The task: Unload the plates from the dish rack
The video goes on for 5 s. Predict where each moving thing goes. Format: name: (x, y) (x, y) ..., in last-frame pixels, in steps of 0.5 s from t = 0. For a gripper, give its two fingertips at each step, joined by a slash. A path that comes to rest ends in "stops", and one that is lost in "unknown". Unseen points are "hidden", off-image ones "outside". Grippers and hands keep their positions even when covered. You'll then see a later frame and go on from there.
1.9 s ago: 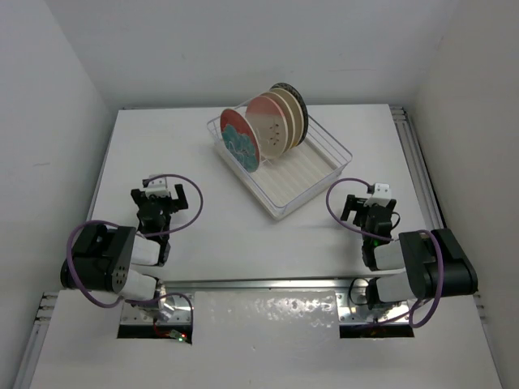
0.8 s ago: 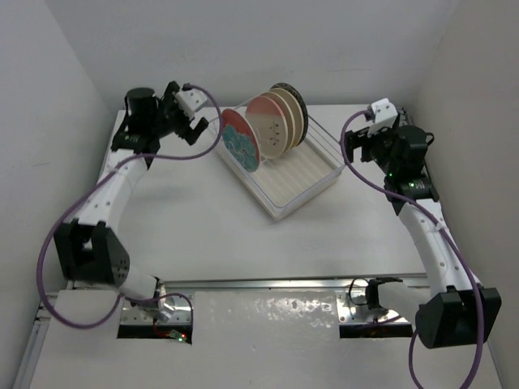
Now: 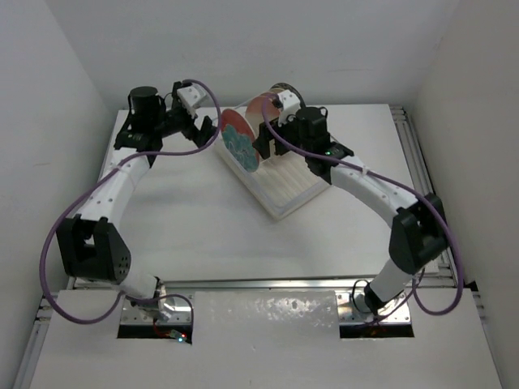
red plate with teal flower: (240, 140) (241, 139) (244, 138) (241, 139) (211, 179) (202, 200) (201, 215) (199, 226) stops
robot's left gripper: (200, 106)/(218, 128) (181, 128)/(204, 142) (175, 134)/(200, 144) (147, 121)/(178, 124) (114, 109)/(154, 112) (125, 121)/(165, 124) (125, 126)/(165, 129) (126, 126)/(166, 129) (127, 126)/(167, 129) (130, 127)/(170, 131) (125, 123)/(166, 126)
robot's right gripper: (256, 141)/(274, 132) (249, 135)/(254, 133) (255, 132)/(257, 131) (262, 109)/(265, 108) (232, 152)/(234, 151) (216, 205)/(218, 204) (214, 209)/(216, 209) (218, 221)/(224, 220) (216, 223)/(227, 219) (223, 222)/(237, 215) (216, 160)/(220, 157)

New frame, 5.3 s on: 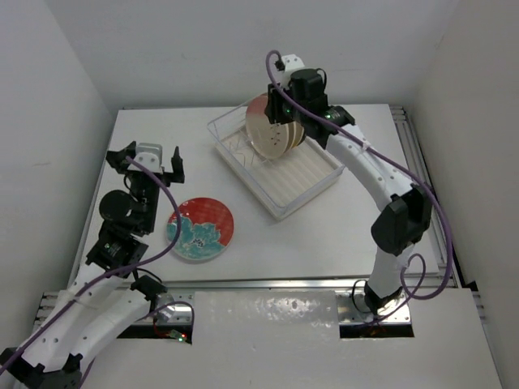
pink and cream plate: (267, 127) (267, 127) (267, 127) (267, 127) (267, 127) (268, 126) (261, 116) (221, 100) (158, 146) (150, 182) (153, 175)
robot's left gripper: (139, 141)/(177, 146) (142, 149)/(179, 154) (146, 148)/(182, 154) (146, 148)/(182, 154) (147, 148)/(183, 154) (150, 148)/(186, 155) (148, 147)/(184, 154) (142, 139)/(180, 146) (131, 135)/(171, 139) (129, 136)/(169, 140) (127, 138)/(168, 141)
robot's right gripper: (267, 109)/(275, 107) (269, 117)/(276, 115) (277, 100)/(285, 97) (279, 118)/(286, 114) (280, 119)/(286, 117) (280, 119)/(282, 119) (285, 105)/(287, 104) (241, 88)/(243, 88) (178, 150)/(180, 150) (172, 174)/(174, 175) (173, 174)/(176, 176)

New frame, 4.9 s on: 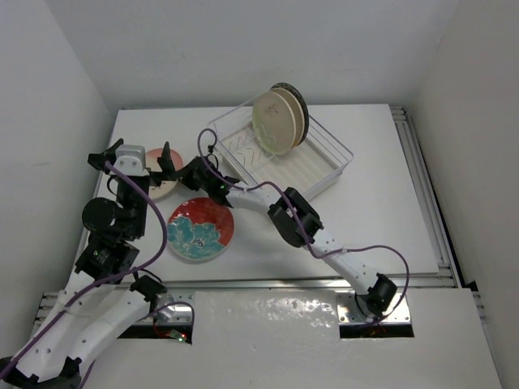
green and cream plate: (274, 123) (274, 123) (274, 123) (274, 123) (274, 123) (274, 123) (274, 123) (278, 110) (279, 95) (265, 124) (257, 125)
robot's left gripper: (127, 137)/(168, 141) (125, 139)/(166, 141) (130, 138)/(170, 141) (183, 76)/(218, 92) (270, 71)/(283, 91) (242, 76)/(260, 92) (212, 93)/(235, 109) (211, 105)/(233, 123) (207, 115)/(231, 124) (217, 144)/(228, 143) (218, 139)/(227, 135)
robot's right gripper: (175, 173)/(177, 174) (170, 178)/(181, 184) (165, 171)/(182, 172) (217, 137)/(234, 132) (298, 132)/(316, 127) (288, 123)/(298, 120) (284, 117)/(286, 116) (287, 108)/(289, 108) (298, 69)/(300, 69) (280, 112)/(281, 112) (274, 116)/(275, 116)

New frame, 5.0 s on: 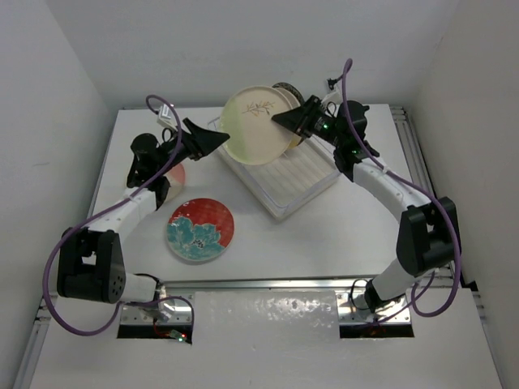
green and cream plate: (257, 125) (237, 129) (223, 134) (185, 144) (157, 156) (153, 169) (153, 171) (154, 176) stops
robot's left gripper: (218, 139)/(227, 135) (222, 131)/(223, 131) (217, 138)/(217, 138) (151, 139)/(152, 137) (141, 156)/(142, 154) (143, 170)/(143, 169) (141, 173)/(143, 168) (128, 183)/(141, 171) (125, 185)/(140, 180) (125, 188)/(140, 184) (105, 165)/(127, 160)
robot's right gripper: (274, 116)/(275, 116) (255, 121)/(256, 122) (247, 123)/(255, 131) (246, 114)/(260, 116) (246, 104)/(262, 101) (249, 111)/(267, 108) (251, 113)/(270, 111) (251, 114)/(271, 112) (251, 114)/(271, 112) (253, 118)/(274, 115) (293, 105)/(295, 105)

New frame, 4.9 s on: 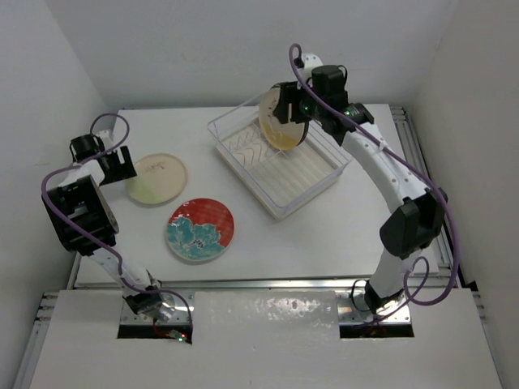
yellow and cream plate: (281, 119) (281, 119) (281, 119) (281, 119) (281, 119) (278, 112) (222, 86) (200, 116) (190, 129) (188, 129) (175, 147)
robot's left gripper: (114, 179)/(135, 174) (101, 161)/(123, 156) (101, 160)/(124, 155) (102, 160)/(124, 155) (103, 158)/(125, 153) (105, 137)/(126, 133) (140, 125)/(159, 123) (154, 143)/(168, 136) (162, 134)/(166, 129) (168, 132)/(168, 132) (144, 146)/(145, 145)
robot's right gripper: (277, 111)/(292, 108) (296, 114)/(303, 112) (296, 111)/(303, 108) (293, 111)/(297, 110) (289, 118)/(291, 117) (292, 107)/(295, 106) (231, 84)/(233, 84) (204, 123)/(206, 123) (202, 120)/(203, 121) (200, 122)/(201, 123) (194, 136)/(208, 144)

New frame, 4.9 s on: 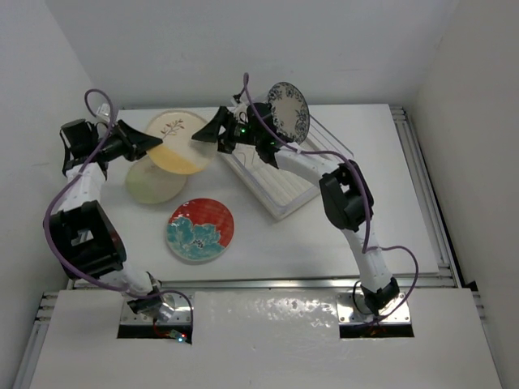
yellow and cream plate: (181, 142) (158, 163) (151, 174) (155, 177) stops
plate with dark blue floral rim: (288, 114) (288, 114) (288, 114) (288, 114) (288, 114) (288, 114) (288, 114) (288, 114) (294, 110) (296, 83) (249, 95)
robot's left gripper: (158, 141)/(159, 140) (126, 163)/(127, 162) (134, 171)/(135, 169) (130, 187)/(141, 175) (123, 186)/(144, 176) (116, 175)/(139, 167) (113, 167)/(137, 159) (110, 165)/(135, 158) (108, 166)/(134, 159) (106, 161)/(132, 155) (106, 162)/(132, 156)
robot's right gripper: (195, 135)/(205, 143) (198, 119)/(212, 122) (201, 128)/(217, 129) (205, 127)/(221, 128) (208, 124)/(223, 126) (233, 123)/(246, 122) (310, 102)/(330, 101) (305, 118)/(314, 116) (307, 115)/(309, 115) (320, 84)/(321, 84) (299, 88)/(300, 88)

